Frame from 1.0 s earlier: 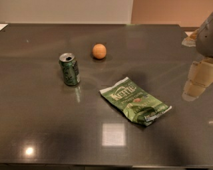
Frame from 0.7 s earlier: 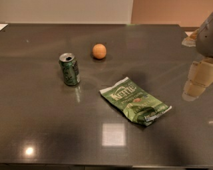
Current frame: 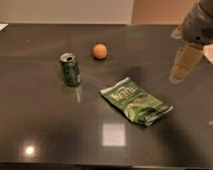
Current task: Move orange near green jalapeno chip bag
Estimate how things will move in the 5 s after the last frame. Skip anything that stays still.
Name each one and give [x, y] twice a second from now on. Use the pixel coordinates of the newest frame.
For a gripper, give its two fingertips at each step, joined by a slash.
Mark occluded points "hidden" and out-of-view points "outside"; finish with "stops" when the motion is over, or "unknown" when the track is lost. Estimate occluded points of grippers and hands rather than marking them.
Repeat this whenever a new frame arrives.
robot gripper: [174, 81]/[173, 35] [159, 71]/[159, 32] [145, 66]/[146, 32] [132, 65]/[136, 32] [118, 62]/[127, 33] [112, 60]/[122, 33] [105, 58]/[117, 33] [104, 59]/[116, 34] [104, 60]/[115, 35] [101, 60]/[112, 35] [99, 59]/[110, 36]

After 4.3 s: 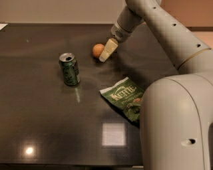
orange: [100, 51] [100, 51] [100, 51] [99, 51] [99, 51] [103, 49] [107, 47] [123, 48] [139, 55] [147, 70] [151, 78]
robot gripper: [102, 60]/[113, 35] [100, 60]/[111, 35] [98, 59]/[108, 36] [96, 58]/[105, 39] [97, 56]/[100, 48] [102, 54]/[104, 46] [106, 52]/[109, 44] [122, 54]/[124, 44] [138, 62]/[139, 51] [146, 77]/[147, 66] [151, 85]/[150, 74]

